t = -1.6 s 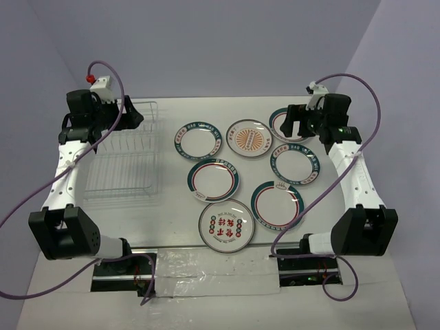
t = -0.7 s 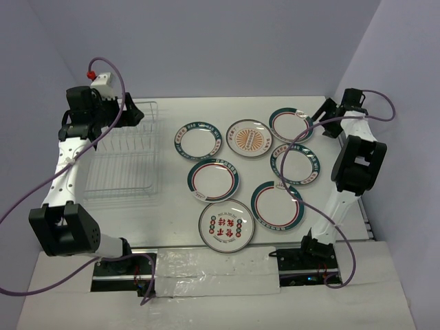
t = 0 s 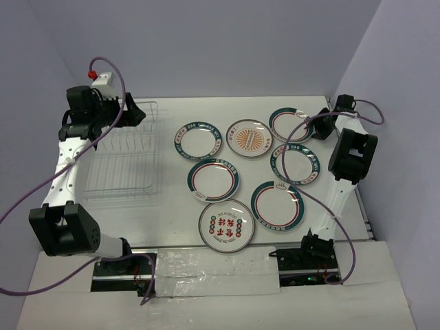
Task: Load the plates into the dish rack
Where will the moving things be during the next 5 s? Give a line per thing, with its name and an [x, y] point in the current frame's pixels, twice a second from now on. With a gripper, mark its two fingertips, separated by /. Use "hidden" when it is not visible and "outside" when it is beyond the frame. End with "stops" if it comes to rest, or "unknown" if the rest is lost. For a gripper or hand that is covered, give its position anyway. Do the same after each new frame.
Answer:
plate with green and red rim: [291, 124] [290, 123] [275, 116] [234, 101] [207, 118] hidden hidden hidden hidden [158, 121] [156, 127]
robot's left gripper: [125, 114]/[145, 114] [128, 116]/[147, 115] [127, 102]/[147, 101] [161, 96]/[181, 99] [176, 109]/[188, 111] [190, 118]/[190, 118] [144, 95]/[144, 95] [124, 97]/[124, 97] [134, 107]/[134, 107] [143, 113]/[143, 113] [142, 117]/[153, 120]
robot's right gripper: [305, 129]/[312, 137] [304, 128]/[304, 128] [306, 121]/[306, 121] [251, 105]/[251, 105] [232, 113]/[232, 113] [231, 118]/[231, 118] [240, 107]/[254, 109] [247, 107]/[262, 110] [246, 108]/[262, 112] [247, 109]/[262, 112] [246, 111]/[261, 116]

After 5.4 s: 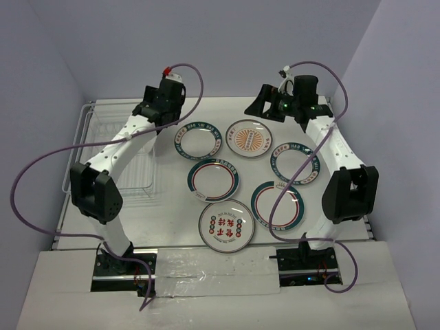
plate with orange sunburst: [249, 138] [249, 138] [248, 138] [246, 137] [252, 129] [230, 121] [212, 132] [195, 126] [151, 105] [113, 101] [135, 116]
robot's left gripper: [147, 111]/[168, 116] [150, 99]/[174, 102] [157, 107]/[178, 112] [159, 109]/[178, 113] [156, 109]/[176, 111] [164, 103]/[182, 105] [180, 116]/[191, 119] [190, 126]/[190, 126] [123, 97]/[123, 97] [99, 102]/[99, 102] [116, 107]/[116, 107]
robot's right gripper: [246, 111]/[261, 115] [250, 115]/[267, 116] [264, 127]/[278, 128] [262, 135]/[264, 136] [278, 126]/[278, 126] [249, 112]/[249, 112] [234, 119]/[234, 119] [231, 119]/[232, 119] [227, 112]/[240, 107] [229, 110]/[244, 106] [235, 113]/[252, 111]

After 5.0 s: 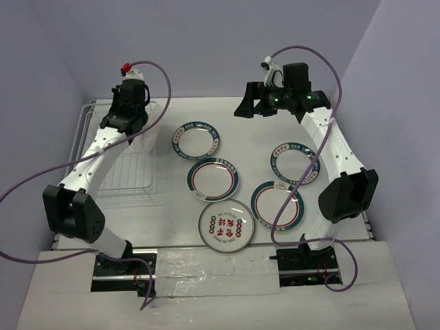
plate with orange sunburst: [134, 115] [139, 121] [142, 127] stops
plate with green lettered rim: [196, 141] [196, 141] [196, 141] [196, 141] [196, 141] [196, 139] [200, 127] [204, 116] [176, 108] [136, 96] [102, 98]
robot's left gripper: [115, 107]/[115, 107] [126, 115]/[126, 115] [130, 117]/[140, 119] [139, 102]/[163, 106] [118, 103]/[140, 100] [120, 105]/[143, 102] [126, 105]/[148, 102] [159, 102]/[177, 104] [177, 116]/[183, 116] [147, 103]/[147, 103] [75, 91]/[75, 91]
robot's right gripper: [235, 113]/[252, 111] [238, 112]/[255, 110] [239, 113]/[256, 112] [231, 119]/[246, 123] [218, 125]/[229, 131] [210, 140]/[213, 142] [236, 124]/[236, 124] [231, 108]/[231, 108] [227, 121]/[227, 121] [219, 122]/[229, 122] [220, 122]/[230, 121]

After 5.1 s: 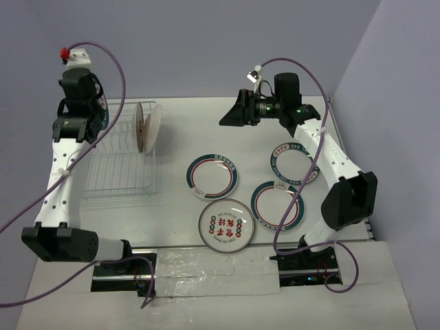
plate with green lettered rim: [98, 102] [115, 117] [130, 124] [139, 127] stops
plate with green lettered rim: [295, 164] [295, 164] [295, 164] [295, 164] [295, 164] [295, 164] [295, 164] [295, 164] [282, 157] [270, 129] [223, 134]
robot's left gripper: [77, 95]/[77, 95] [102, 108]/[102, 108] [119, 114]/[119, 114] [125, 116]/[125, 116] [127, 109]/[142, 114] [131, 98]/[156, 105] [143, 101]/[168, 109] [145, 103]/[170, 112] [146, 106]/[170, 115] [156, 105]/[179, 113] [176, 111]/[195, 121]
robot's right gripper: [220, 122]/[230, 122] [220, 123]/[230, 123] [222, 122]/[232, 123] [223, 122]/[233, 123] [224, 122]/[234, 123] [261, 118]/[275, 122] [312, 147]/[328, 154] [313, 161]/[322, 164] [299, 156]/[299, 156] [292, 118]/[292, 118] [245, 121]/[245, 121]

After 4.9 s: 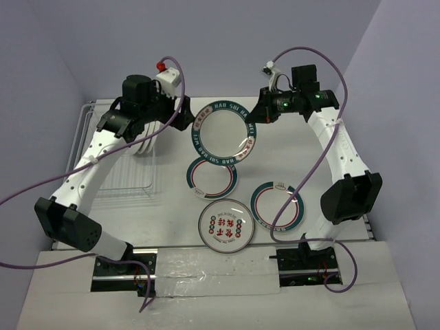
plate with green lettered rim: [223, 133] [220, 143] [214, 146] [183, 126] [106, 96] [119, 125] [132, 129] [137, 129] [132, 131] stops
robot's left gripper: [175, 108]/[195, 119] [167, 114]/[183, 120] [185, 128]/[194, 135] [176, 127]/[176, 127] [84, 97]/[84, 97] [104, 114]/[104, 114] [114, 115]/[114, 115] [119, 122]/[122, 123] [127, 112]/[145, 116] [151, 105]/[174, 112] [168, 126]/[186, 136]
robot's right gripper: [246, 119]/[246, 119] [241, 127]/[241, 127] [235, 130]/[235, 130] [226, 130]/[239, 120] [246, 128]/[262, 121] [250, 134]/[266, 129] [252, 133]/[267, 128] [252, 132]/[267, 128] [254, 132]/[270, 128] [282, 163]/[297, 158] [286, 193]/[296, 187]

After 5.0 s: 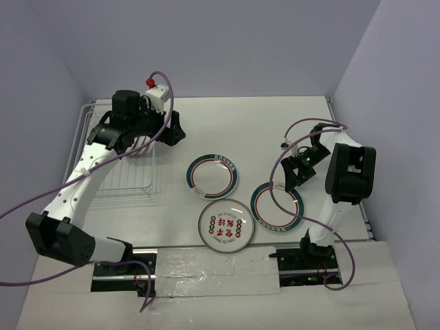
plate with green and red rim: [277, 206] [277, 206] [286, 168] [260, 151] [235, 150] [227, 148] [185, 113] [117, 92] [104, 117] [111, 119] [116, 126]
robot's left gripper: [166, 125]/[185, 135] [172, 130]/[188, 141] [173, 131]/[190, 141] [188, 124]/[200, 133] [199, 130]/[208, 139] [206, 138]/[210, 141] [187, 128]/[187, 128] [85, 89]/[85, 89] [91, 114]/[91, 114] [99, 115]/[99, 115] [101, 118]/[112, 120]
robot's right gripper: [286, 191]/[297, 186] [286, 195]/[290, 192] [296, 167]/[296, 167] [282, 134]/[282, 134] [255, 136]/[255, 136] [249, 136]/[249, 136] [244, 135]/[254, 125] [244, 134]/[256, 125] [245, 137]/[258, 129] [246, 138]/[259, 129] [248, 157]/[262, 148]

